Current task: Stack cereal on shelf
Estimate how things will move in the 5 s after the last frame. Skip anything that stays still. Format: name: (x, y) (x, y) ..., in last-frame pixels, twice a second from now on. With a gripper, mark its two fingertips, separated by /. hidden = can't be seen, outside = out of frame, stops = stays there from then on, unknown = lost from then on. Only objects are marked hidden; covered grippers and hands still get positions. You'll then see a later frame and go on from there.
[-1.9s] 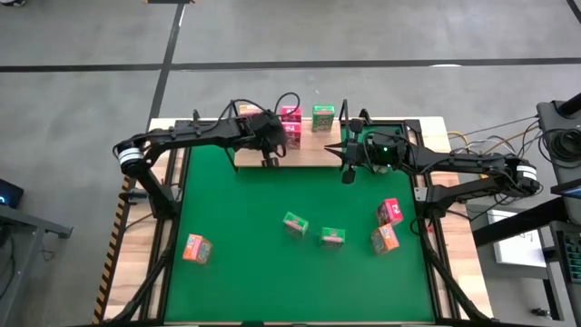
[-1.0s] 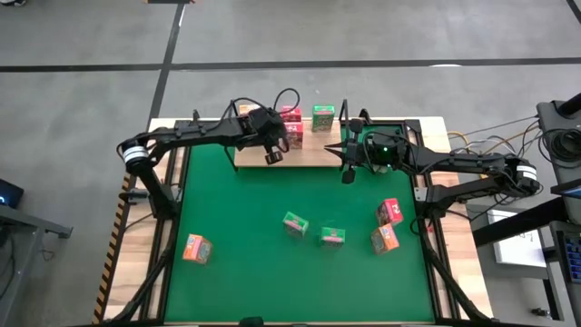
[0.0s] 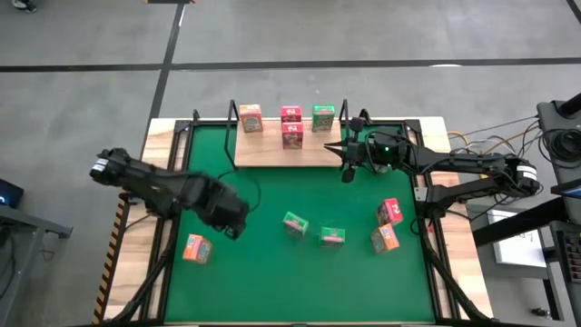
orange cereal box: (197, 249) (197, 249) (197, 249) (197, 249) (198, 248) (237, 223) (258, 174) (256, 136) hidden (253, 134) (254, 135)
robot's left gripper: (220, 222)/(222, 223) (185, 240)/(202, 246) (185, 243)/(202, 249) (188, 244)/(202, 248) (193, 246)/(201, 250) (227, 218)/(232, 225) (249, 163)/(252, 172) (249, 128)/(250, 136) stops

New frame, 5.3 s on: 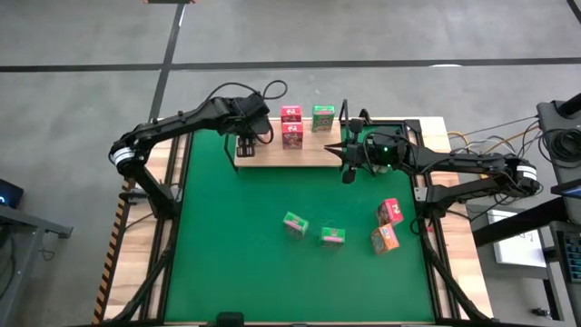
robot's left gripper: (253, 127)/(253, 137) (253, 126)/(253, 138) (257, 119)/(259, 132) (261, 128)/(262, 131) (258, 127)/(258, 127) (256, 128)/(256, 128) (254, 126)/(254, 126) (253, 124)/(253, 124) (246, 140)/(246, 140) (244, 136)/(244, 136) (244, 135)/(244, 135)

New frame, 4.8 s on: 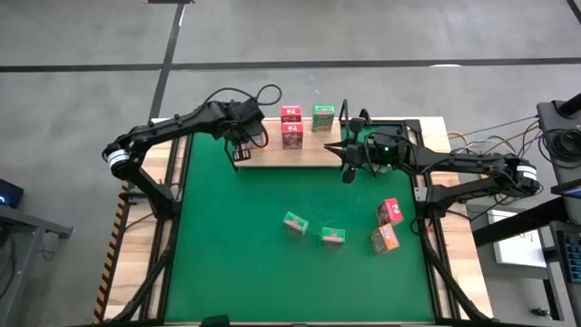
green cereal box: (332, 238) (332, 238) (332, 238) (332, 238) (332, 238) (332, 238) (332, 238) (332, 238) (332, 238) (332, 238) (326, 212)
robot's left gripper: (245, 136)/(245, 136) (244, 135)/(244, 135) (259, 145)/(259, 145) (273, 181)/(273, 181) (271, 187)/(271, 187) stops
robot's right gripper: (324, 146)/(324, 145) (324, 146)/(324, 145) (323, 146)/(324, 145) (320, 157)/(320, 157) (330, 194)/(330, 194) (336, 221)/(336, 221) (335, 227)/(335, 227) (332, 236)/(332, 223) (335, 243)/(335, 227) (334, 240)/(334, 230) (334, 228)/(333, 218)

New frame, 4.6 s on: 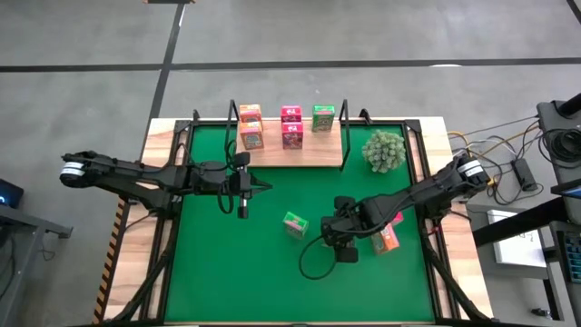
green cereal box: (332, 238) (325, 205) (320, 169) (321, 140) (322, 134) stops
robot's right gripper: (334, 239)/(334, 230) (333, 220)/(331, 211) (324, 164)/(323, 155) (324, 137)/(323, 129) (325, 133)/(325, 125) (325, 132)/(324, 122) (325, 133)/(324, 123) (321, 133)/(321, 123) (319, 132)/(318, 121) (323, 131)/(323, 125) (324, 129)/(324, 128)

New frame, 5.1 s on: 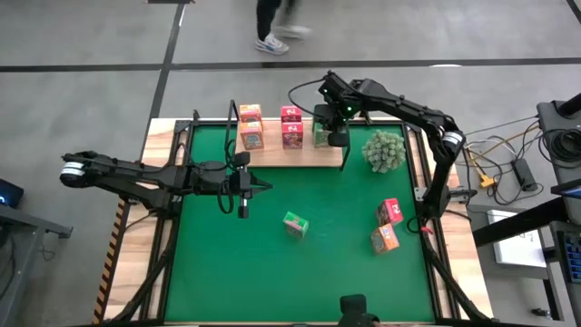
robot's left gripper: (273, 186)/(273, 186) (273, 186)/(273, 186) (273, 186)/(273, 186) (271, 183)/(271, 183) (261, 177)/(261, 177) stops
robot's right gripper: (323, 129)/(323, 129) (321, 128)/(321, 128) (322, 126)/(322, 125) (319, 143)/(319, 143) (328, 204)/(328, 203) (362, 241)/(362, 241) (384, 241)/(387, 239) (385, 248)/(399, 240) (387, 244)/(403, 239) (385, 239)/(401, 235) (382, 241)/(395, 239)

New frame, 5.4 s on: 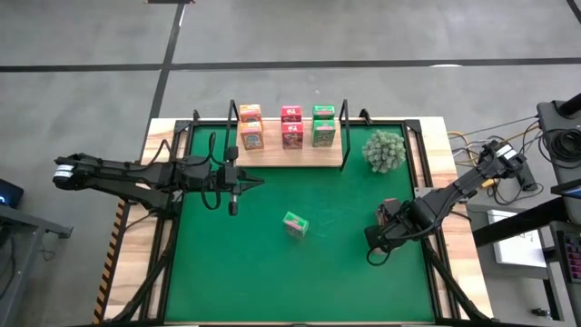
orange cereal box: (385, 239) (382, 239) (352, 220) (314, 191) (285, 167) (280, 151) (275, 153) (276, 152) (281, 153) stops
robot's left gripper: (264, 181)/(264, 181) (264, 181)/(264, 181) (263, 180)/(263, 180) (257, 175)/(257, 175) (253, 173)/(253, 173) stops
robot's right gripper: (383, 241)/(394, 239) (379, 242)/(388, 239) (358, 222)/(366, 217) (322, 195)/(328, 186) (290, 171)/(293, 160) (281, 153)/(281, 143) (275, 155)/(274, 146) (273, 153)/(273, 143) (274, 155)/(274, 142) (276, 152)/(276, 139) (298, 151)/(298, 150)

